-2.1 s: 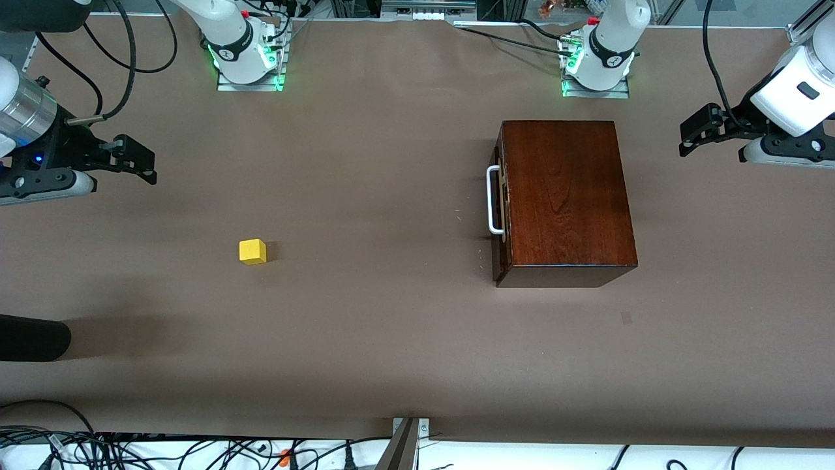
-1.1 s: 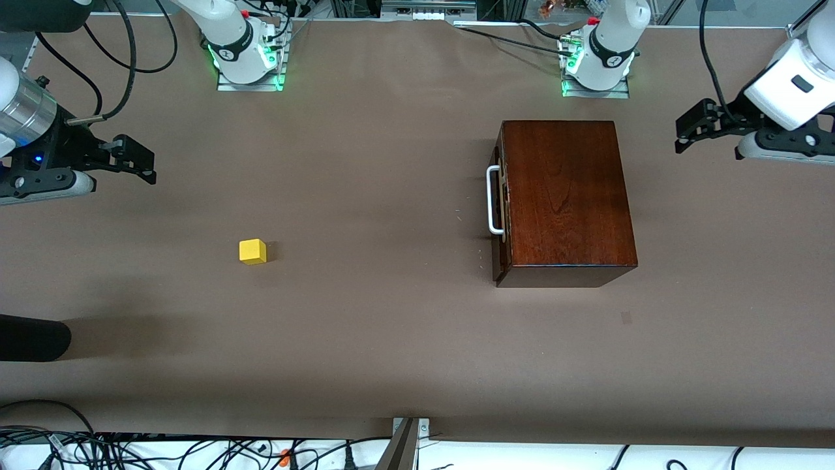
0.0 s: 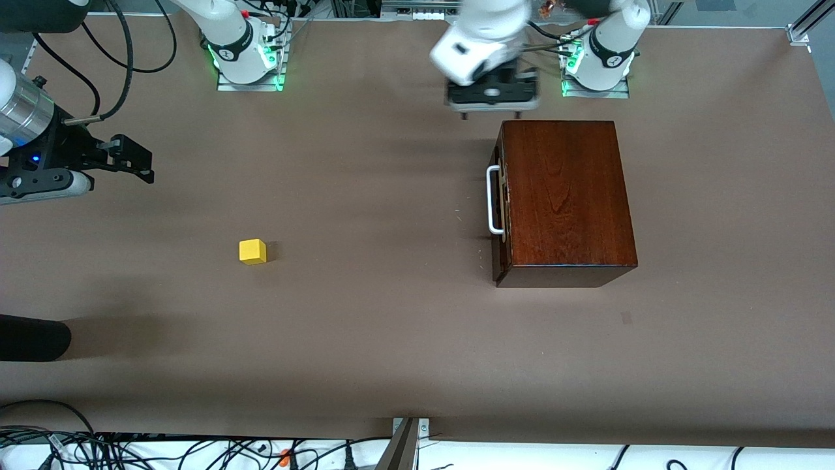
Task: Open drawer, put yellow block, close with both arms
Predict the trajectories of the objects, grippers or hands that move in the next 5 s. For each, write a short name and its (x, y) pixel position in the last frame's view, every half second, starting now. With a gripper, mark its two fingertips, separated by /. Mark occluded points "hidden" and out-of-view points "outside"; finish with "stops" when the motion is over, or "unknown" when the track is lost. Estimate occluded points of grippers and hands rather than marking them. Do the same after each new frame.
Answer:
wooden drawer with white handle: (558, 201) (558, 201) (558, 201) (558, 201) (558, 201) (555, 201) (544, 201) (524, 201) (508, 201) (495, 201) (484, 201)
robot's left gripper: (466, 116)/(514, 115) (438, 153)/(479, 153) (454, 186)/(493, 185) (459, 196)/(496, 194) (458, 198)/(494, 195) (453, 198)/(488, 195) (440, 198)/(475, 195) (421, 198)/(456, 195) (402, 197)/(437, 194) (388, 196)/(423, 194) (366, 188)/(405, 186)

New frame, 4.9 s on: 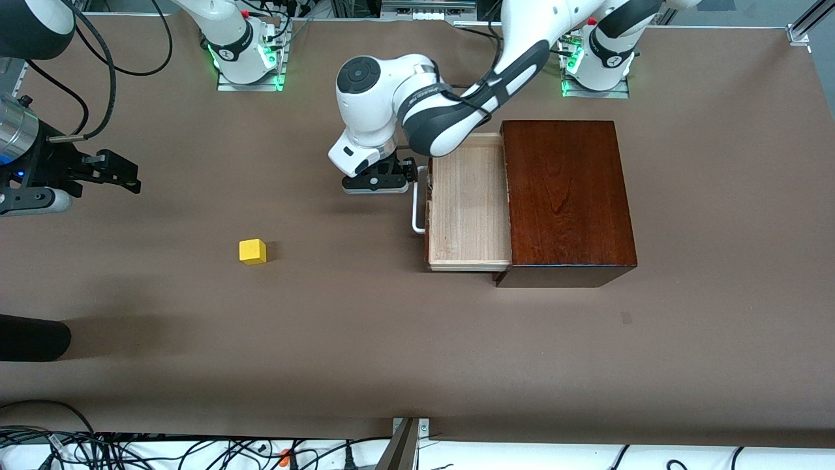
yellow block: (253, 251) (253, 251) (253, 251) (253, 251) (253, 251) (253, 251) (269, 255) (332, 242) (403, 202) (443, 175) (453, 182)
robot's left gripper: (366, 189)/(403, 188) (418, 183)/(464, 180) (548, 194)/(598, 191) (611, 195)/(662, 196) (692, 160)/(746, 168) (689, 140)/(745, 147) (699, 139)/(756, 145) stops
robot's right gripper: (83, 192)/(136, 188) (102, 201)/(152, 198) (160, 238)/(202, 234) (216, 253)/(252, 248) (230, 257)/(263, 253) (240, 256)/(260, 253) (253, 259)/(273, 254) (318, 253)/(333, 237) (399, 209)/(407, 188) (440, 186)/(444, 165) (455, 191)/(458, 172)

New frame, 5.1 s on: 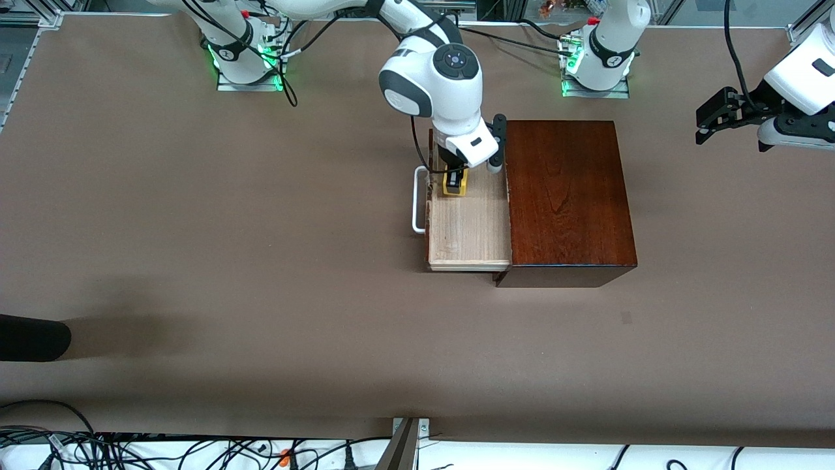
robot's left gripper: (700, 139)/(758, 145) (700, 139)/(759, 146) (702, 141)/(761, 148) (697, 141)/(756, 149) (694, 143)/(752, 151) (606, 130)/(659, 149) (475, 111)/(500, 150) (415, 133)/(411, 172) (405, 166)/(397, 200) (415, 176)/(406, 210) (424, 176)/(416, 210)
robot's right gripper: (455, 192)/(458, 174) (453, 197)/(455, 179) (451, 200)/(453, 182) (449, 208)/(454, 176) (373, 219)/(397, 181) (186, 216)/(235, 182) (119, 174)/(171, 156) (114, 171)/(165, 163) (100, 172)/(152, 165) stops

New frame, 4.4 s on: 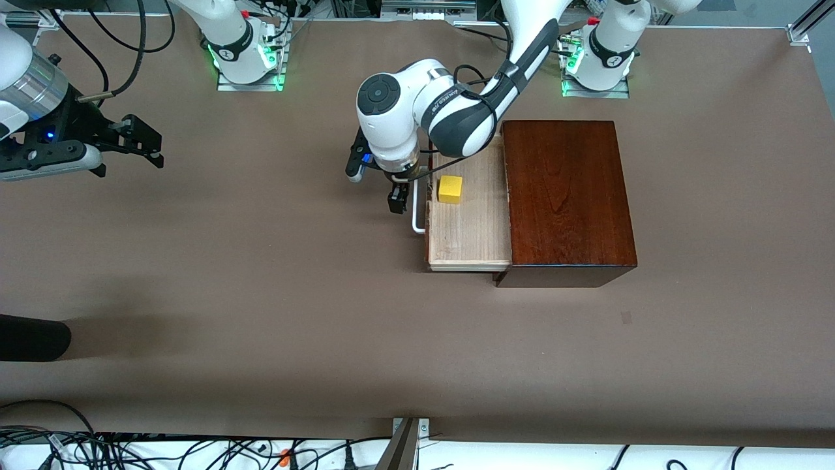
yellow block: (450, 189) (461, 189) (471, 189) (488, 189) hidden hidden hidden hidden hidden hidden hidden
wooden drawer with white handle: (484, 201) (495, 201) (505, 201) (522, 201) (546, 201) (557, 201) stops
robot's left gripper: (412, 176)/(403, 209) (423, 177)/(415, 211) (434, 176)/(428, 210) (461, 177)/(458, 212) (486, 178)/(485, 214) (500, 181)/(501, 218) (476, 177)/(484, 212) (467, 151)/(500, 178) (524, 144)/(574, 158) (605, 152)/(663, 151) (684, 149)/(744, 150)

